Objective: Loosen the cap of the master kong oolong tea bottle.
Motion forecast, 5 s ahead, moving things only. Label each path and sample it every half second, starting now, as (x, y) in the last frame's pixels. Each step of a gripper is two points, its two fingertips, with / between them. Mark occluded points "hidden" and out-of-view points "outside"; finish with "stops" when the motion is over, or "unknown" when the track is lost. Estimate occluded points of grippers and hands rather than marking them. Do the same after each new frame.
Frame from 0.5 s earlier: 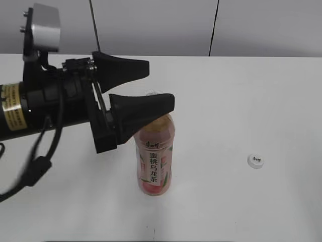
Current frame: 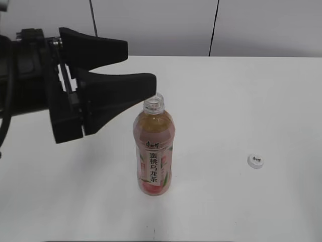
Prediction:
robot's left gripper: (130, 53)/(148, 78) (124, 96)/(135, 131) (119, 90)/(129, 124) (98, 61)/(117, 76) (43, 53)/(69, 58) outside/(18, 65) outside outside stops

